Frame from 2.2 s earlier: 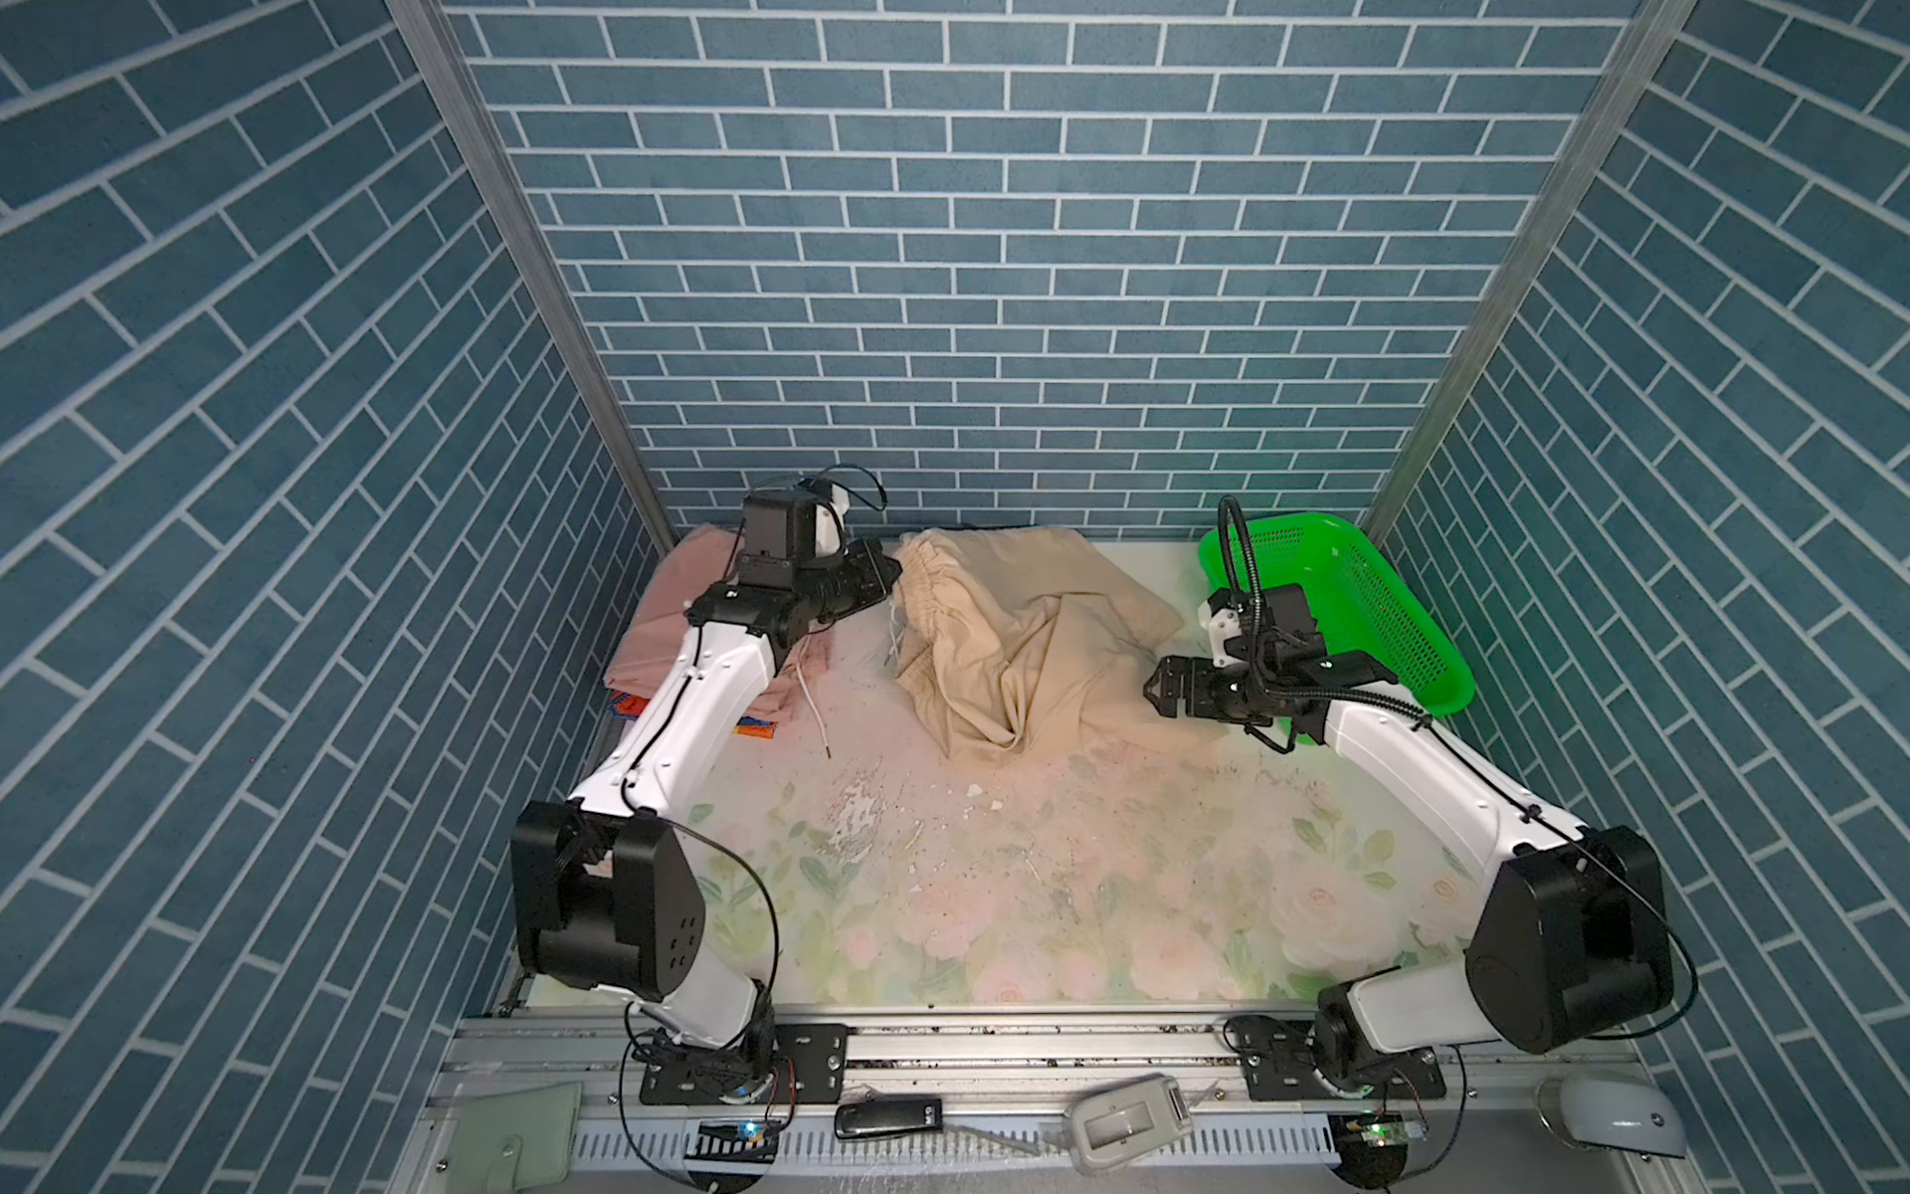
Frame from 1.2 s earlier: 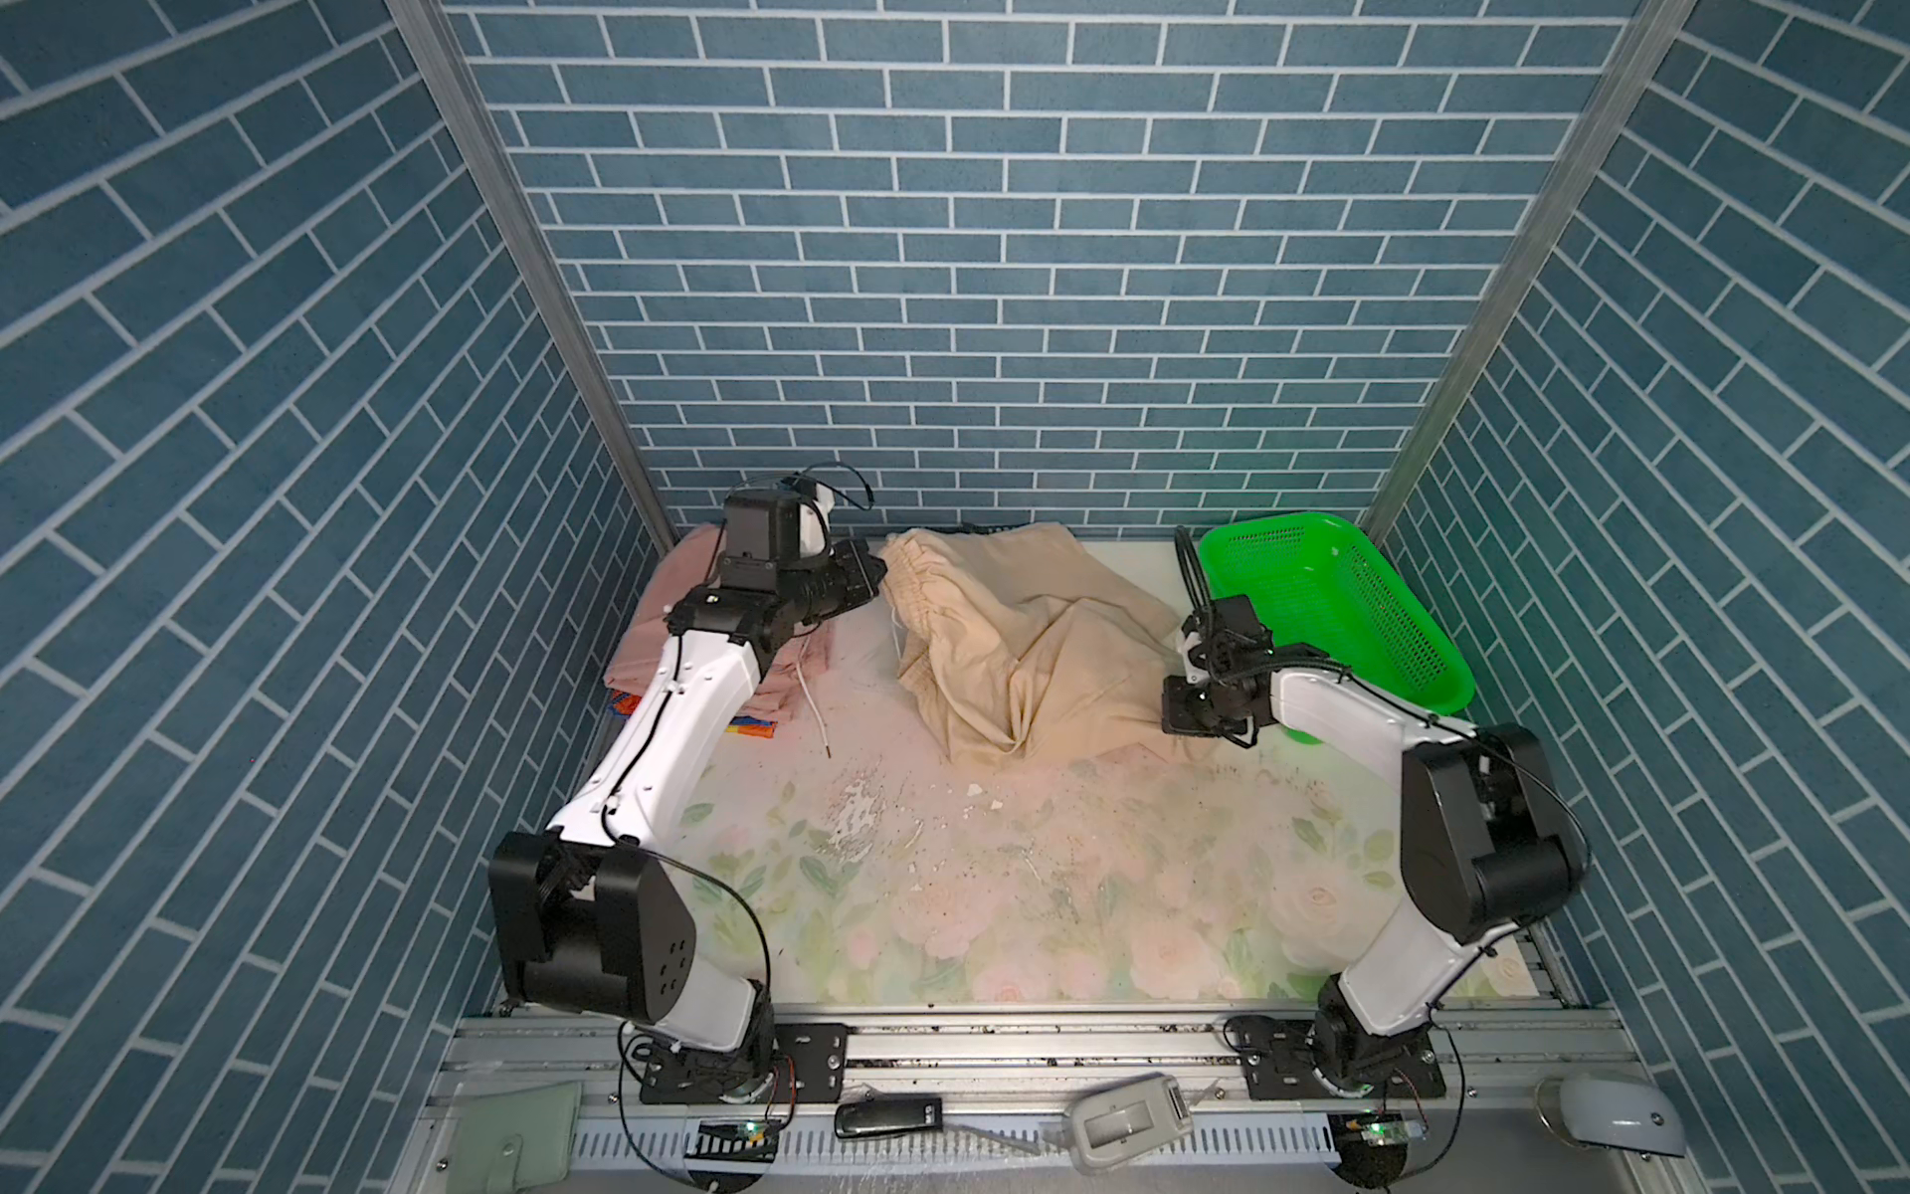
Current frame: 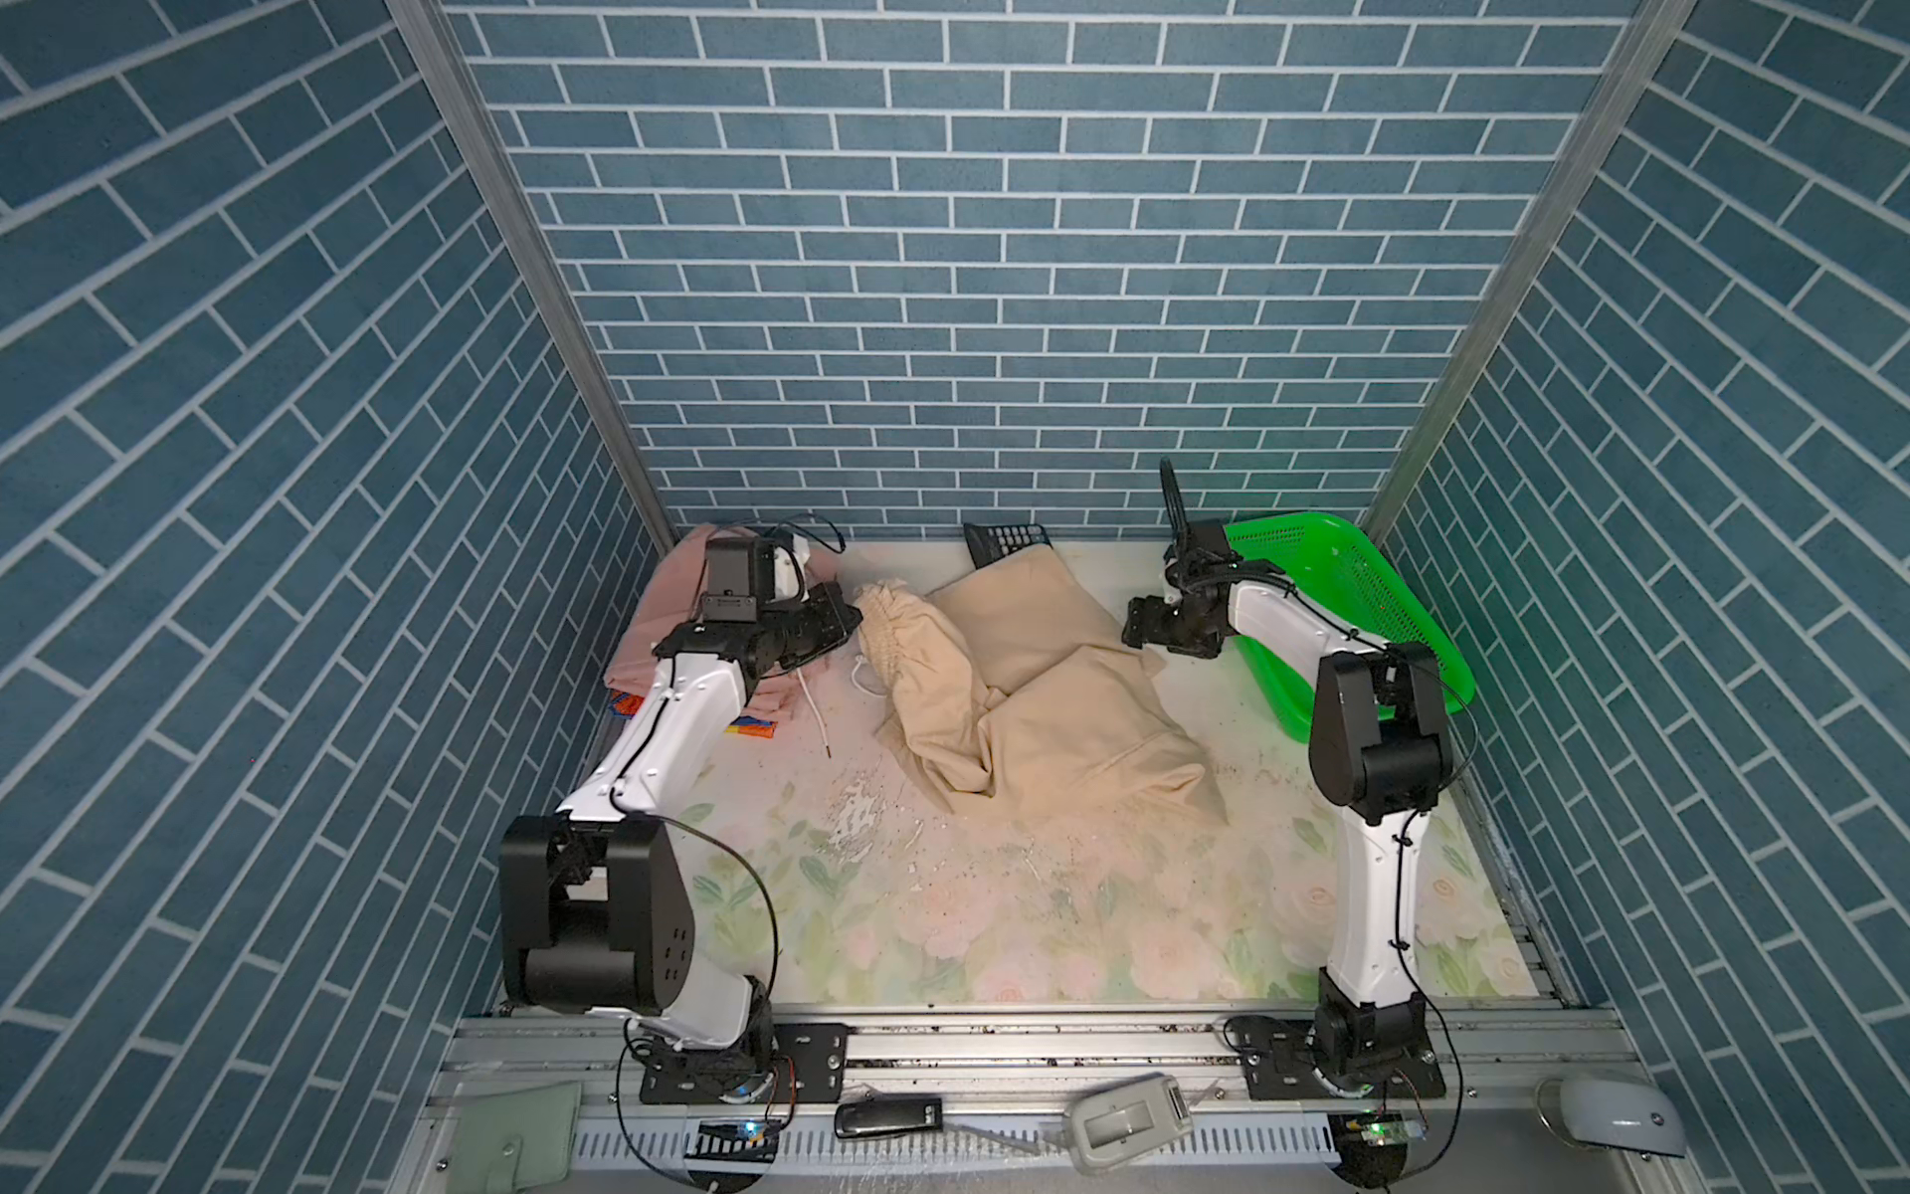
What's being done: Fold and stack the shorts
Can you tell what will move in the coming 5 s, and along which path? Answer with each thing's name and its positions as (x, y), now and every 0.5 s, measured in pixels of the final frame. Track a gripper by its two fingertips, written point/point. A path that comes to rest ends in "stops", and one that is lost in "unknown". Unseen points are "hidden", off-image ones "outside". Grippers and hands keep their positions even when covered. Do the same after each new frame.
beige drawstring shorts: (1036, 696) (1036, 706) (1036, 719) (1045, 725) (1045, 725) (1045, 725) (1071, 616) (1110, 469) (1388, 672) (1322, 687) (1325, 696)
robot's left gripper: (860, 616)/(861, 615) (859, 615)/(860, 614) (845, 611)/(847, 611) (868, 642)/(869, 642) (870, 650)/(871, 650) (869, 651)/(870, 651) (825, 522)/(827, 522) (779, 417)/(781, 417) (709, 430)/(711, 430) (903, 560)/(904, 560) (904, 564)/(905, 564)
robot's right gripper: (1125, 638)/(1175, 645) (1155, 673)/(1156, 673) (1213, 782)/(1225, 784) (1153, 600)/(1207, 609) (1107, 617)/(1149, 625) (1109, 615)/(1111, 616) (1232, 440)/(1233, 440) (1493, 329)/(1494, 330) (1482, 334)/(1483, 335) (1235, 421)/(1236, 421) (1280, 414)/(1282, 414)

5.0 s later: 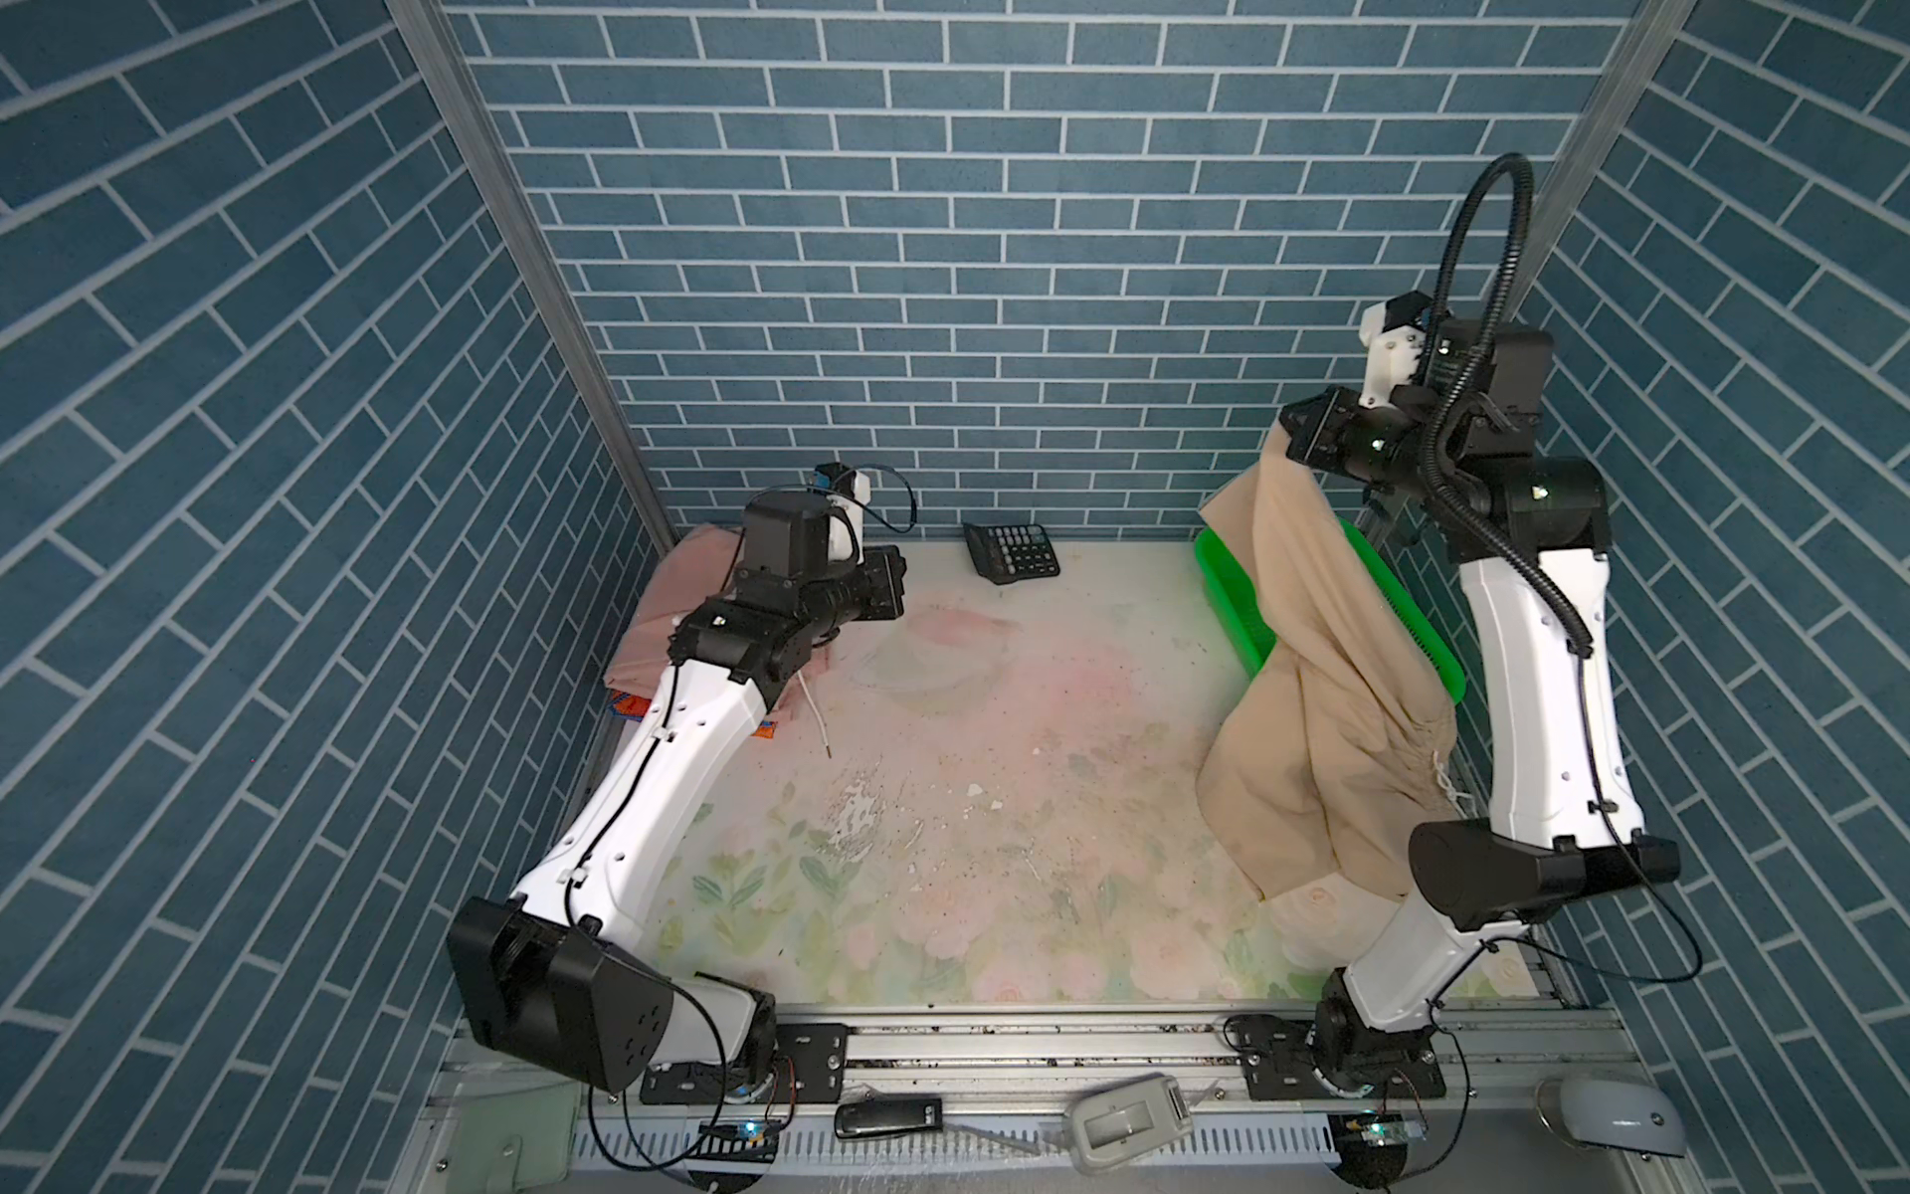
beige drawstring shorts: (1325, 696) (1247, 710) (1194, 749) (1140, 788) (1140, 793) (1104, 710) (1068, 628) (1061, 635) (1045, 645) (1045, 648) (1048, 665)
robot's left gripper: (904, 564)/(905, 564) (906, 563)/(907, 563) (897, 574)/(898, 574) (1069, 683)/(1090, 692) (1083, 748)/(1134, 783) (1105, 757)/(1106, 758) (930, 606)/(931, 606) (908, 603)/(971, 640) (1008, 717)/(1067, 755) (1031, 711)/(1070, 735) (1003, 735)/(1005, 737)
robot's right gripper: (1280, 414)/(1282, 414) (1155, 394)/(1156, 394) (1110, 424)/(1112, 424) (1227, 449)/(1229, 449) (1233, 478)/(1234, 479) (1259, 470)/(1261, 471) (1339, 462)/(1341, 462) (1267, 507)/(1269, 507) (1254, 510)/(1255, 511) (1257, 521)/(1259, 522) (1287, 527)/(1289, 528)

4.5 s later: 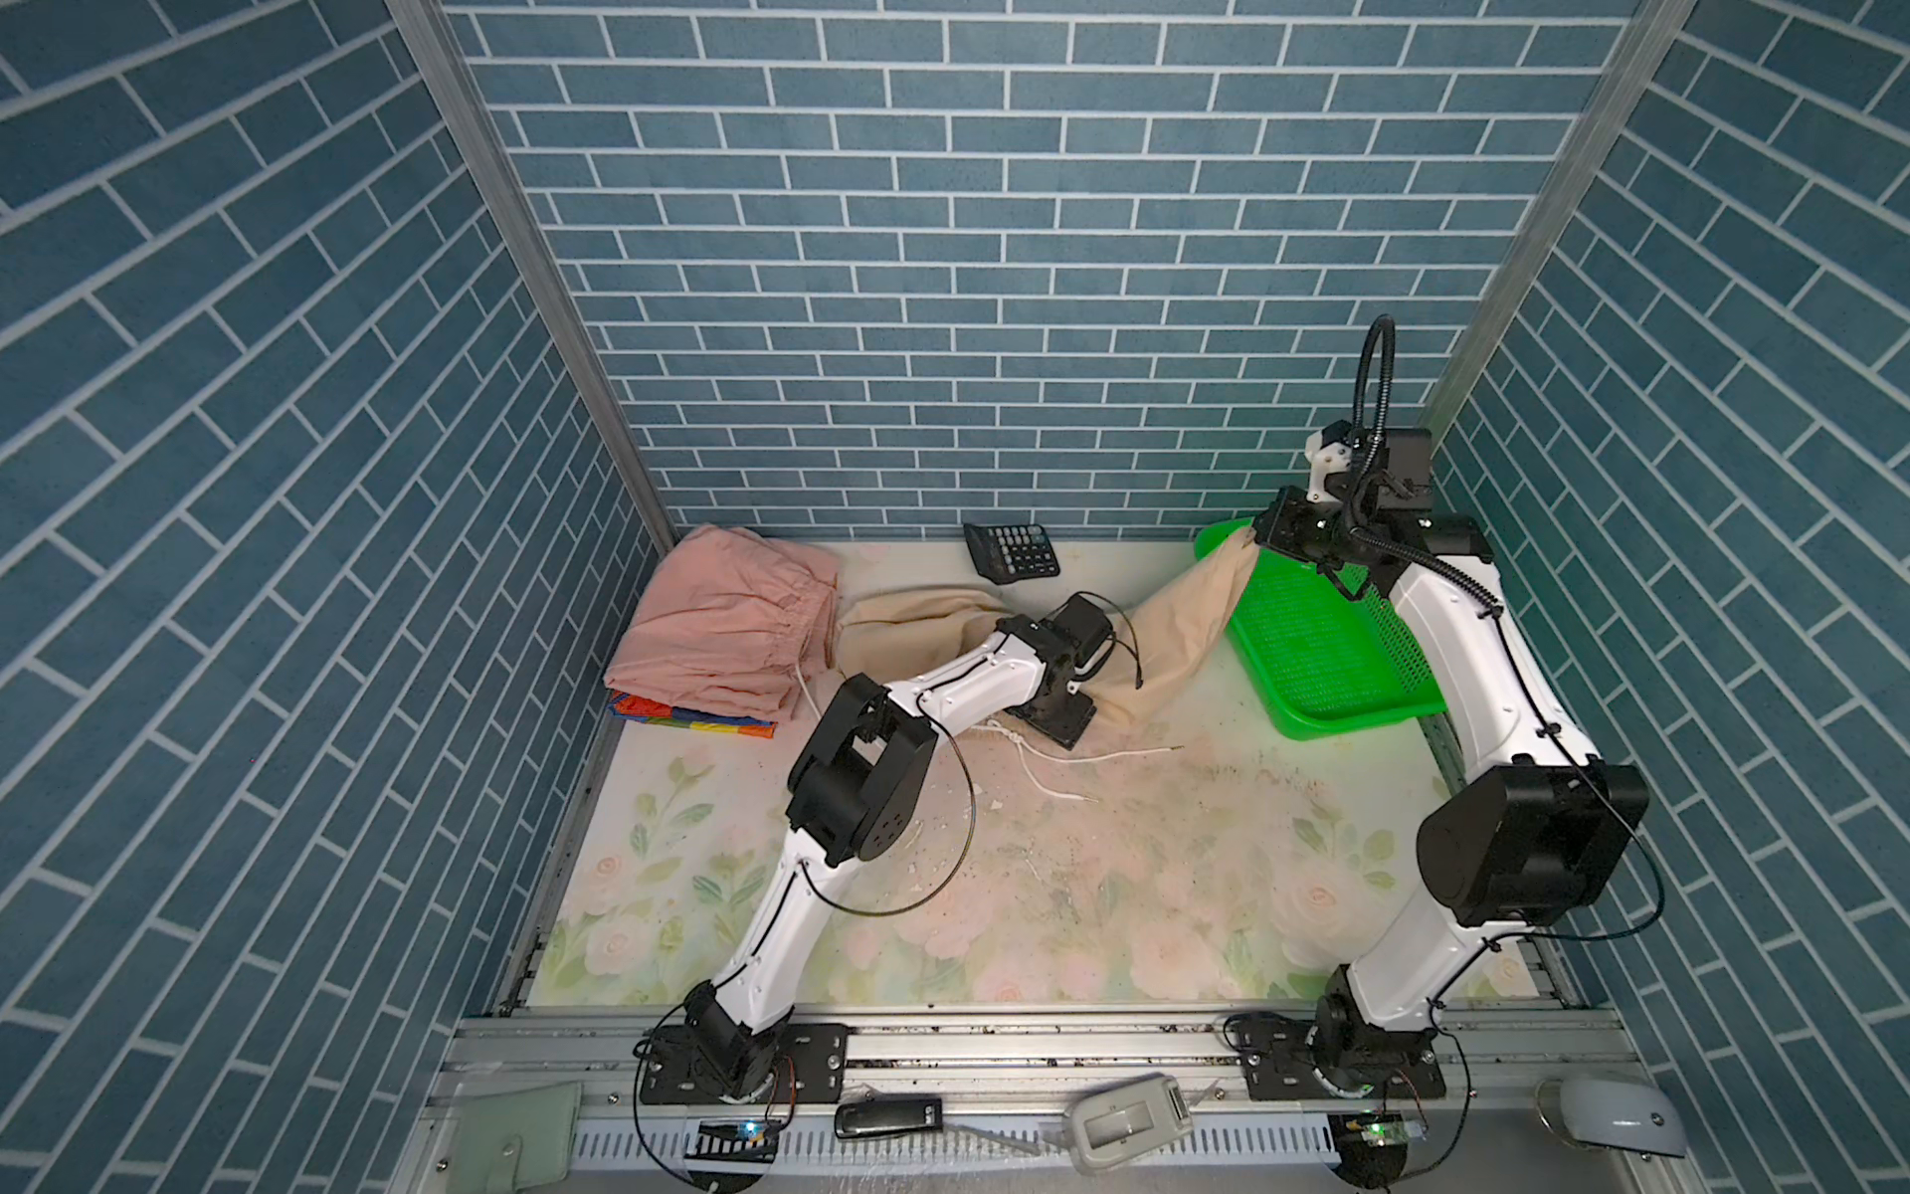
beige drawstring shorts: (1045, 648) (1048, 665) (1050, 675) (1050, 675) (1050, 675) (1050, 675) (1050, 675) (1050, 675) (1054, 660) (1082, 587) (1147, 523)
robot's left gripper: (1031, 711)/(1070, 735) (1003, 735)/(1005, 737) (906, 690)/(907, 693) (925, 609)/(976, 661) (924, 673)/(992, 700) (948, 714)/(995, 740) (931, 700)/(976, 732) (942, 707)/(963, 723) (949, 702)/(952, 704) (892, 545)/(896, 548) (879, 445)/(884, 448)
robot's right gripper: (1257, 521)/(1259, 522) (1287, 527)/(1289, 528) (1248, 598)/(1249, 599) (1241, 579)/(1242, 579) (1240, 574)/(1241, 575) (1238, 573)/(1239, 574) (1239, 573)/(1240, 574) (1242, 572)/(1243, 572) (1243, 570)/(1244, 571) (1301, 479)/(1302, 479) (1384, 400)/(1385, 401)

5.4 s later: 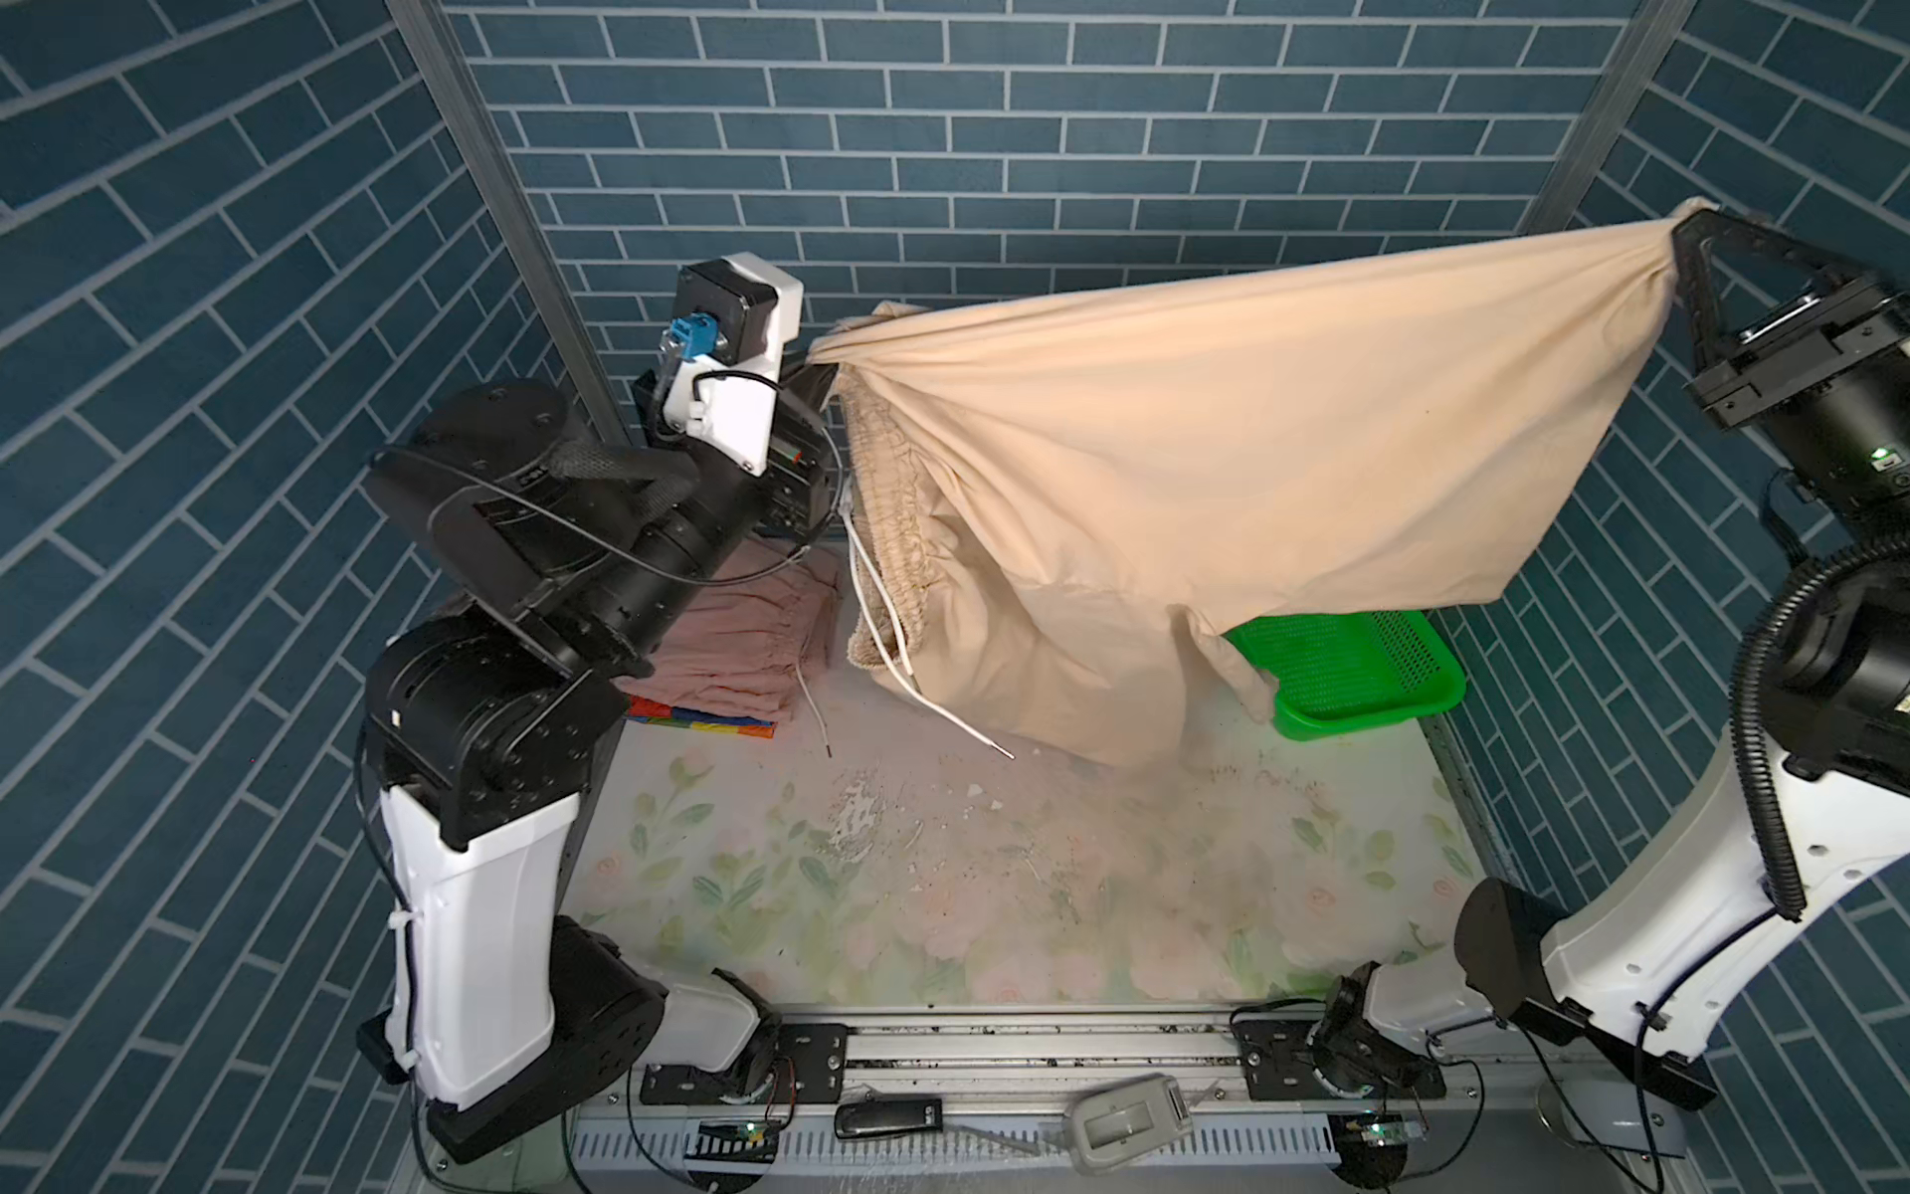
beige drawstring shorts: (1200, 472) (1089, 701) (1049, 680) (1033, 689) (1024, 743) (1028, 742) (1032, 741) stops
robot's left gripper: (823, 354)/(830, 358) (875, 522)/(879, 525) (882, 549)/(885, 551) (861, 579)/(865, 580) (819, 642)/(836, 642) (761, 634)/(834, 622) (818, 696)/(877, 671) (844, 725)/(890, 686) (849, 776)/(877, 720) (853, 758)/(860, 724) (867, 688)/(868, 686)
robot's right gripper: (1685, 222)/(1686, 222) (1273, 425)/(1274, 426) (1232, 457)/(1233, 457) (1229, 549)/(1230, 550) (1150, 806)/(1151, 807) (1130, 860)/(1132, 860) (1142, 862)/(1143, 862) (1194, 804)/(1195, 804) (1193, 790)/(1194, 791) (1193, 778)/(1194, 779) (1197, 757)/(1198, 757)

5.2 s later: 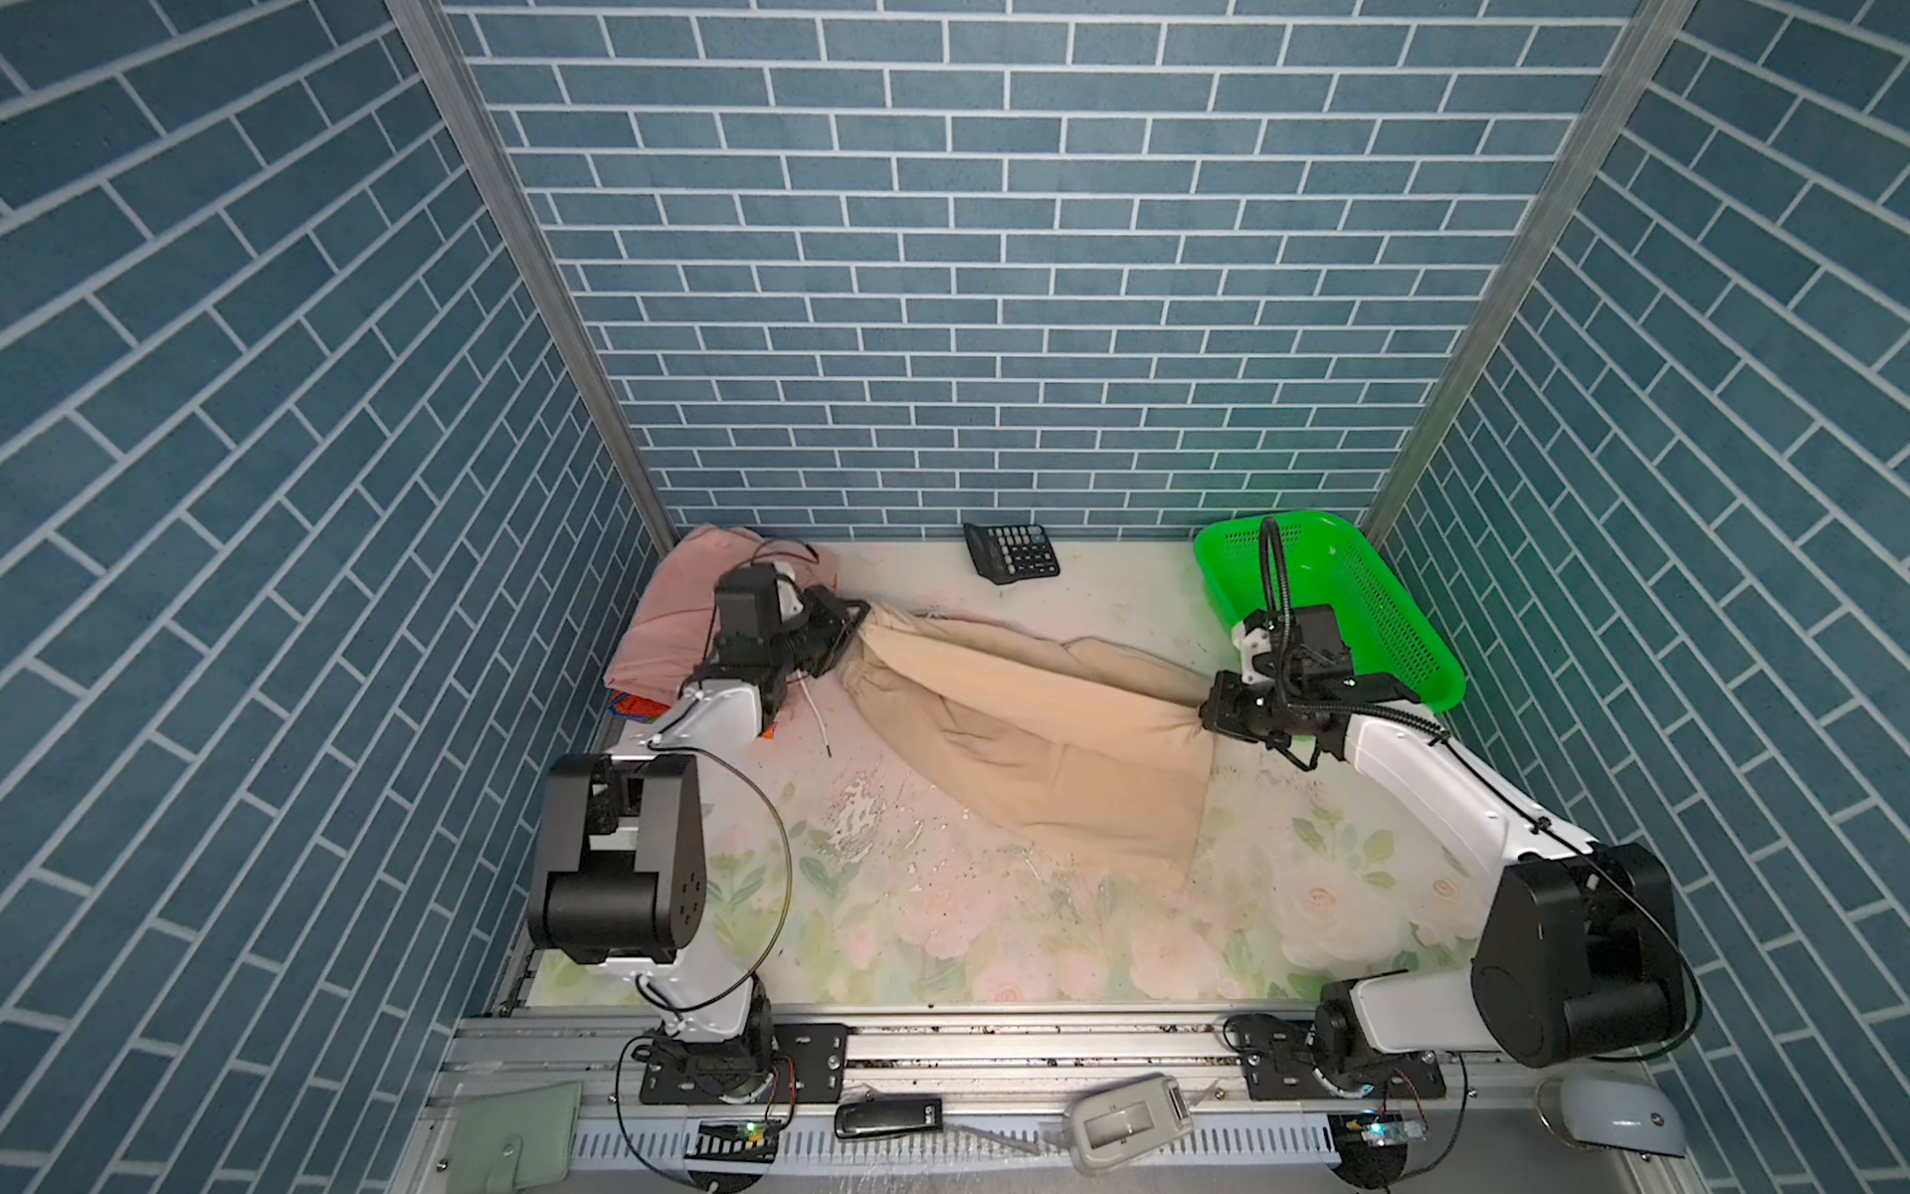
robot's left gripper: (865, 608)/(867, 606) (841, 646)/(843, 645) (829, 716)/(831, 714) (787, 644)/(844, 610) (872, 725)/(925, 693) (900, 770)/(951, 739) (906, 676)/(959, 645) (883, 722)/(932, 686) (859, 721)/(916, 694) (799, 733)/(861, 713) (826, 732)/(872, 718)
robot's right gripper: (1203, 712)/(1205, 712) (1156, 802)/(1157, 802) (1155, 856)/(1159, 857) (1170, 785)/(1231, 804) (1146, 778)/(1193, 795) (1192, 727)/(1194, 728) (1118, 675)/(1177, 688) (998, 678)/(1040, 696) (1060, 628)/(1101, 648) (1086, 675)/(1134, 686) (1102, 718)/(1152, 729)

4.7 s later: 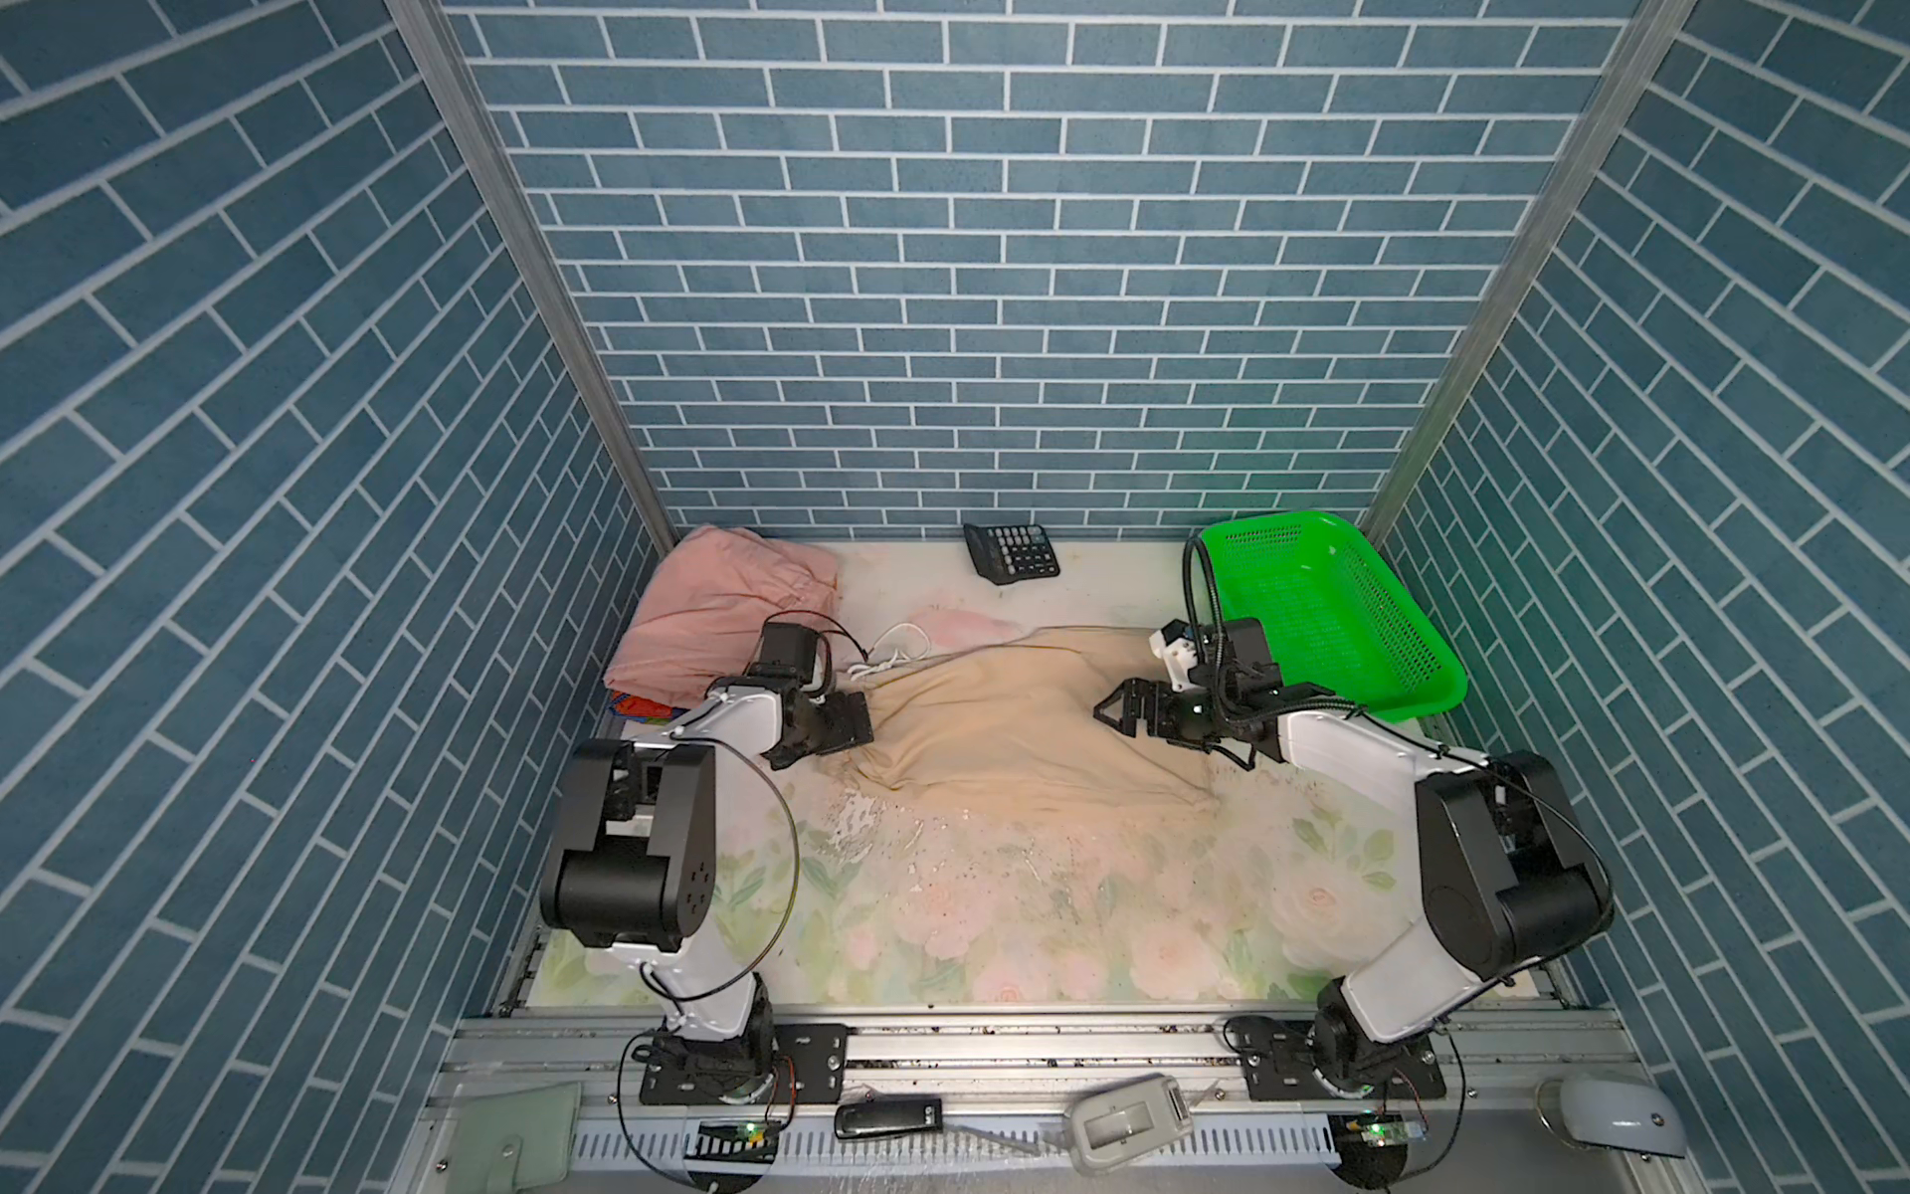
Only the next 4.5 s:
robot's left gripper: (809, 748)/(869, 729) (840, 727)/(865, 721) (867, 703)/(876, 702) (895, 659)/(905, 660) (885, 666)/(894, 668) (882, 651)/(891, 653) (878, 663)/(887, 667) (904, 629)/(912, 634) (981, 660)/(990, 665) (1028, 655)/(1037, 656)
robot's right gripper: (1096, 712)/(1146, 724) (1109, 728)/(1159, 740) (1109, 734)/(1161, 745) (988, 783)/(1036, 782) (976, 737)/(1025, 743) (967, 655)/(1011, 675) (954, 622)/(996, 645) (1086, 624)/(1132, 650) (1116, 726)/(1166, 752) (1101, 746)/(1152, 768)

